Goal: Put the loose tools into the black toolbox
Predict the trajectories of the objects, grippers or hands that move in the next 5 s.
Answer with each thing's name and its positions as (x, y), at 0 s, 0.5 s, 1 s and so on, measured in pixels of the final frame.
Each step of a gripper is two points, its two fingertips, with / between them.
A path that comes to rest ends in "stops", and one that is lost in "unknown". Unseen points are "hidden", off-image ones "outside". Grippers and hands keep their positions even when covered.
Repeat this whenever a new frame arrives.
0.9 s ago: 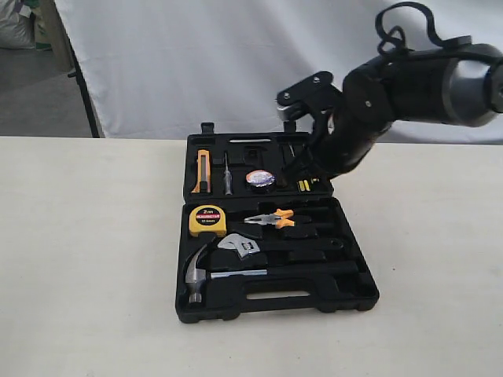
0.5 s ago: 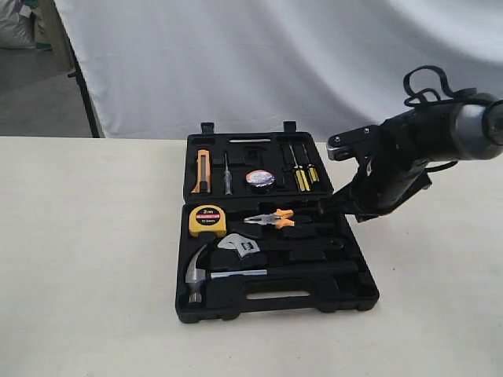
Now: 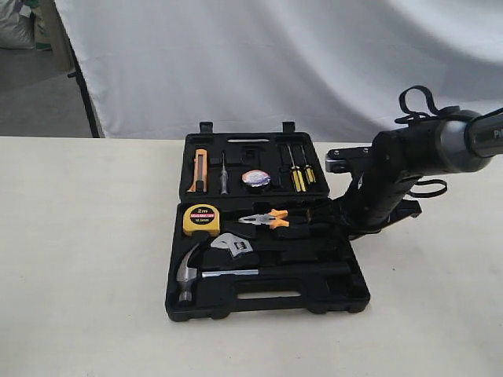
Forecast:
open black toolbox: (263, 228) (248, 227) stops
robot's right gripper: (345, 234)/(345, 234) (334, 234)/(334, 234) (337, 198)/(338, 198) (367, 169)/(367, 169) (420, 183)/(420, 183) (458, 236)/(458, 236) (469, 266)/(469, 266) outside outside outside outside

